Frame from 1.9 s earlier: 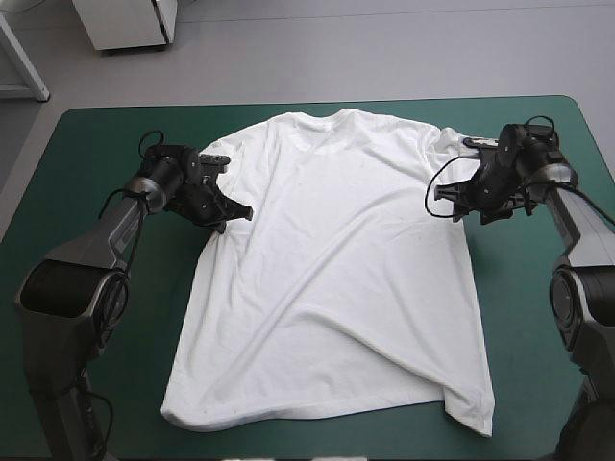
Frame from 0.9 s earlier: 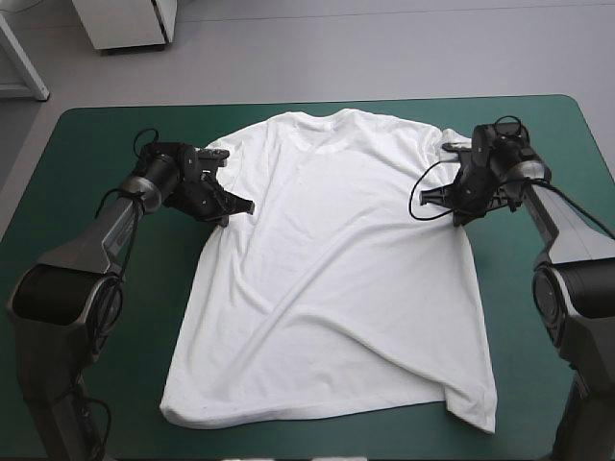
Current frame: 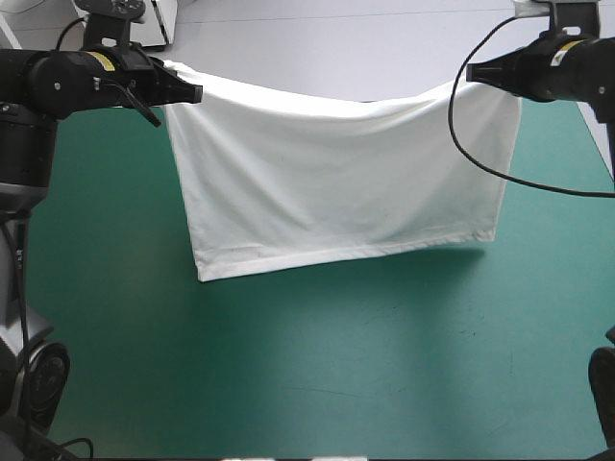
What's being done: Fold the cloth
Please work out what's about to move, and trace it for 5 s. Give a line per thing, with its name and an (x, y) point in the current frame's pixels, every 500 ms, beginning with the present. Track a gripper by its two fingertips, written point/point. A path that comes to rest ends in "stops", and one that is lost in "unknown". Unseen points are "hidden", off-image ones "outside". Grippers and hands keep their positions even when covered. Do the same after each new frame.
white T-shirt: (341, 173) (343, 156) (344, 134) (346, 112) (347, 157) (349, 220) (350, 267) (346, 271) stops
left gripper: (167, 83)/(172, 83) (140, 57)/(146, 57) (170, 71)/(174, 71) (200, 85)/(204, 85) (203, 169)/(207, 169) (198, 270)/(202, 270) (192, 337)/(196, 337) (180, 275)/(205, 278) (163, 245)/(187, 244) (189, 245)/(206, 249) (197, 250)/(203, 251)
right gripper: (507, 88)/(513, 88) (540, 68)/(546, 68) (511, 83)/(517, 83) (481, 99)/(486, 99) (482, 176)/(487, 176) (492, 268)/(497, 269) (499, 343)/(506, 345) (498, 283)/(531, 291) (511, 235)/(546, 245) stops

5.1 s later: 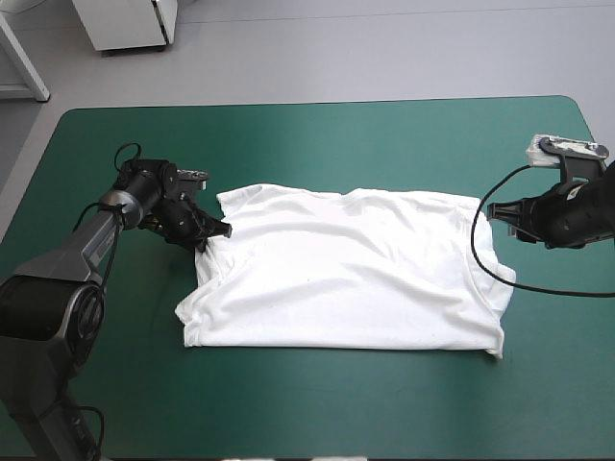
left gripper: (199, 252)/(203, 252) (201, 248)/(205, 248) (237, 232)/(241, 232) (275, 257)/(279, 257) (274, 245)/(289, 247) (251, 230)/(270, 231) (221, 216)/(241, 216) (213, 210)/(233, 210) (214, 210)/(235, 210) (217, 210)/(237, 210) (212, 216)/(233, 216)
right gripper: (512, 234)/(547, 246) (515, 235)/(550, 246) (515, 235)/(550, 246) (515, 235)/(550, 246) (517, 236)/(552, 247) (510, 251)/(540, 260) (498, 272)/(523, 279) (492, 272)/(500, 273) (463, 256)/(468, 257) (432, 271)/(438, 271) (434, 269)/(445, 269)

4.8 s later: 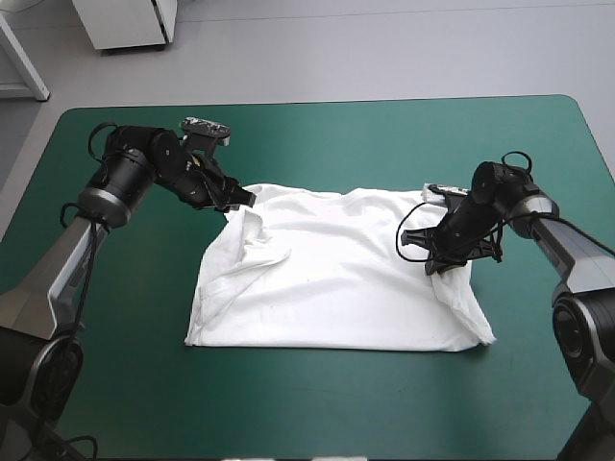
white T-shirt: (341, 270) (341, 270) (341, 270) (341, 270) (341, 270) (341, 270) (341, 270) (342, 267) (344, 256) (343, 237) (339, 207)
left gripper: (217, 210)/(237, 210) (201, 228)/(224, 228) (187, 255)/(211, 255) (180, 318)/(206, 320) (180, 345)/(203, 348) (189, 342)/(205, 344) (199, 339)/(207, 340) (205, 329)/(209, 330) (209, 294)/(212, 295) (207, 245)/(211, 246) (199, 179)/(203, 180)
right gripper: (427, 274)/(434, 274) (448, 259)/(469, 259) (469, 258)/(502, 259) (484, 308)/(521, 311) (485, 318)/(523, 323) (481, 325)/(514, 331) (477, 333)/(504, 339) (474, 334)/(487, 337) (476, 307)/(484, 309) (473, 263)/(479, 264) (464, 196)/(470, 197)

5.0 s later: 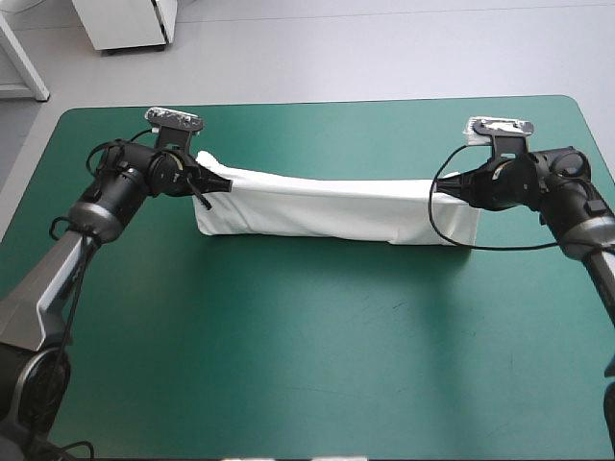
left gripper: (199, 179)/(203, 180) (212, 187)/(217, 187) (224, 195)/(231, 195) (213, 184)/(233, 185) (273, 189)/(284, 183) (321, 213)/(328, 206) (332, 222)/(339, 214) stops
right gripper: (464, 196)/(470, 197) (451, 198)/(462, 199) (438, 199)/(454, 201) (436, 177)/(461, 181) (440, 170)/(466, 174) (441, 169)/(468, 173) (446, 170)/(472, 174) (459, 174)/(483, 185) (452, 201)/(475, 212) (443, 220)/(452, 222) (439, 198)/(446, 201)

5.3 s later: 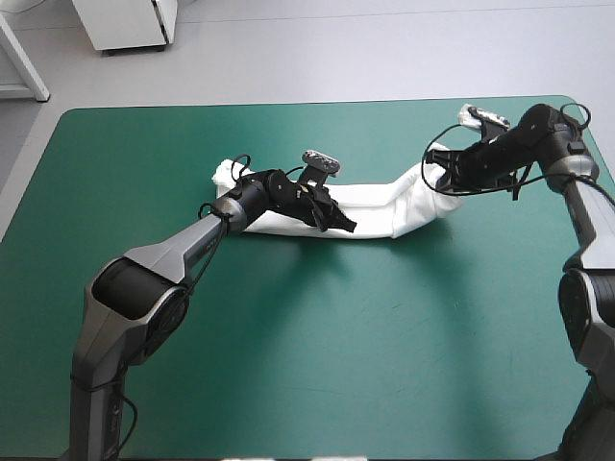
white T-shirt: (335, 201) (312, 193) (302, 189) (298, 188) (289, 191) (279, 198) (275, 202) stops
left gripper: (333, 223)/(340, 215) (333, 223)/(340, 215) (333, 223)/(339, 215) (261, 225)/(265, 218) (196, 243)/(199, 237) (187, 264)/(189, 257) (195, 266)/(197, 259) (195, 266)/(197, 259) (195, 265)/(197, 258) stops
right gripper: (437, 186)/(442, 189) (383, 162)/(386, 166) (364, 148)/(368, 151) (354, 144)/(357, 148) (320, 151)/(324, 155) (267, 173)/(270, 177) (235, 192)/(239, 197) (232, 191)/(238, 200) (255, 173)/(265, 189) (304, 174)/(315, 190) (324, 209)/(330, 221)

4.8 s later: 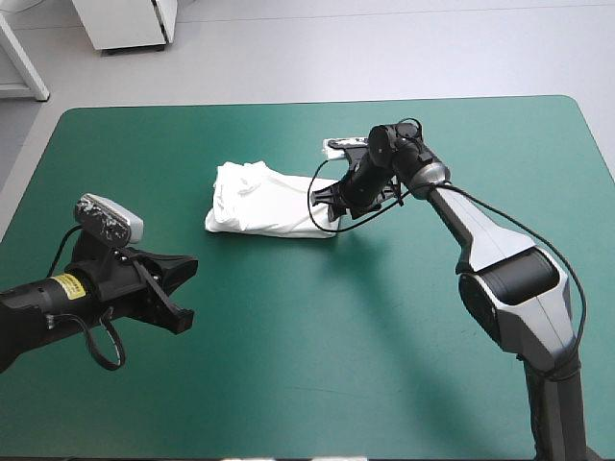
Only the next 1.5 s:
white T-shirt: (273, 203) (273, 203) (364, 191) (461, 183)
right gripper: (325, 202)/(332, 221) (324, 218)/(328, 222) (417, 199)/(421, 201) (517, 195)/(522, 196)

